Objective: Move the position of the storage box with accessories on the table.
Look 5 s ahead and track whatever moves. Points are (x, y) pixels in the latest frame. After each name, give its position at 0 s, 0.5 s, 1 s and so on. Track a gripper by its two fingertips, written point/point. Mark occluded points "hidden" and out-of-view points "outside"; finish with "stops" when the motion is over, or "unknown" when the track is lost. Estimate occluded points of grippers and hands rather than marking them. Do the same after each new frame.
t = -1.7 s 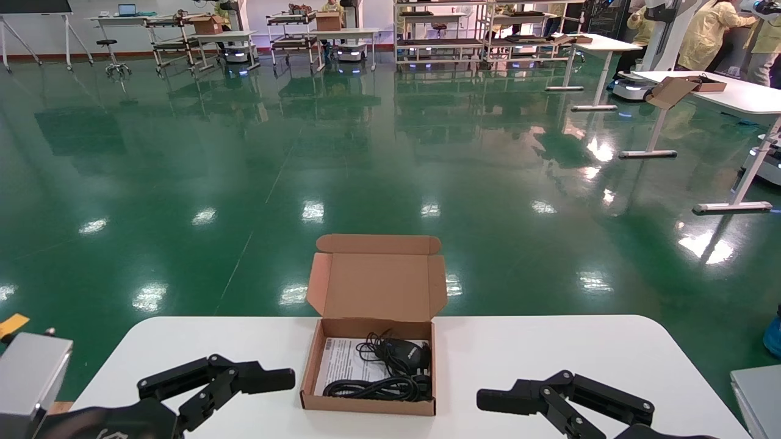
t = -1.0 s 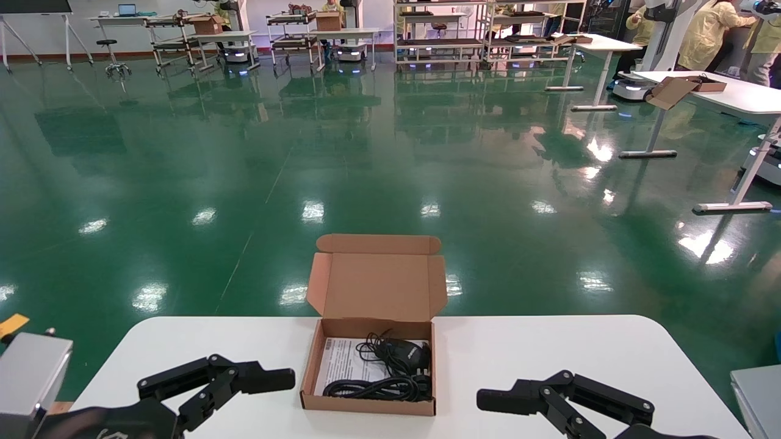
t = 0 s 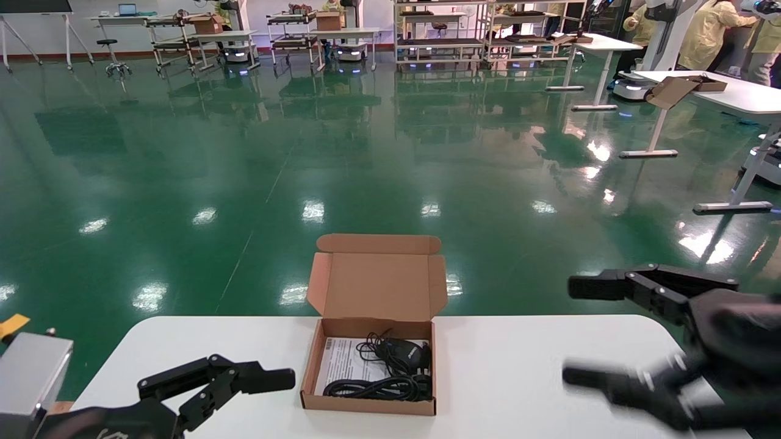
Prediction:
robot's right gripper: (575, 370)/(579, 302) (566, 352)/(580, 312) (548, 333)/(567, 310) (464, 341)/(493, 338) (416, 360)/(451, 353) (422, 349)/(459, 344) (424, 367)/(461, 363) (425, 375)/(463, 372) (426, 376)/(461, 374) (431, 377)/(454, 376) (441, 378)/(449, 378)

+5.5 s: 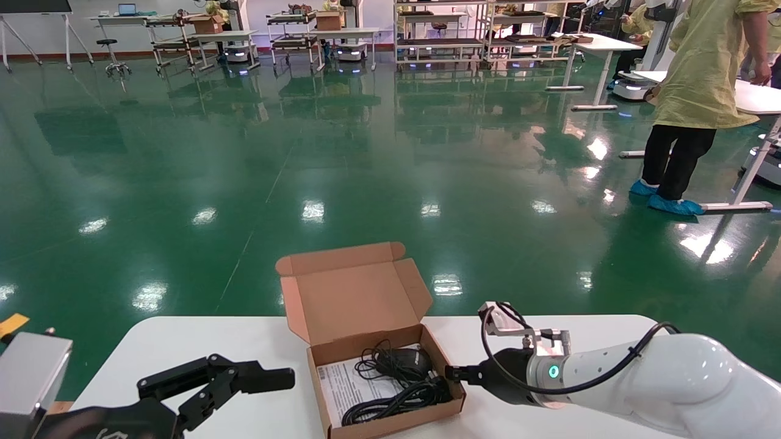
open cardboard box with accessories: (370, 350) (369, 317) (443, 267) (575, 257) (642, 291) (673, 322) (671, 342) (653, 353) (643, 358) stops
robot's right gripper: (447, 372)/(449, 372) (459, 339)/(462, 339) (546, 295)/(548, 295) (678, 291)/(681, 291) (754, 331)/(757, 331) outside outside (766, 399)/(770, 400) (754, 406)/(757, 406) (751, 402)/(756, 403) (743, 384)/(761, 386)

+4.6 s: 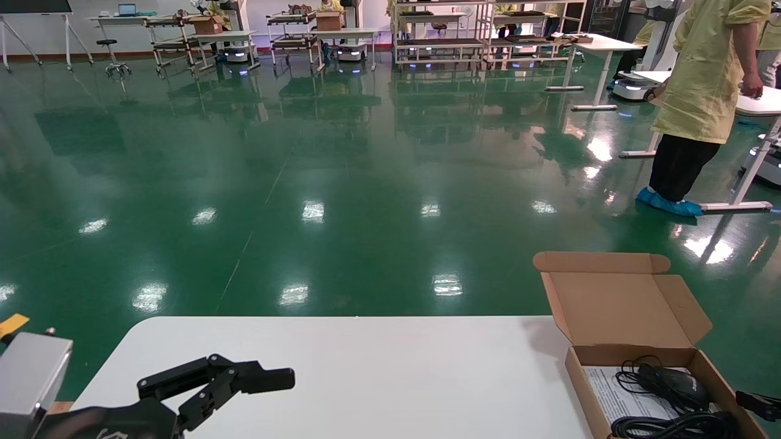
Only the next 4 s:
robot's right gripper: (750, 400)/(757, 401) (738, 376)/(761, 378) (683, 314)/(719, 317) (634, 217)/(658, 233) (615, 221)/(637, 235) (566, 268)/(584, 262) (531, 333)/(543, 299) (508, 438)/(512, 358) outside

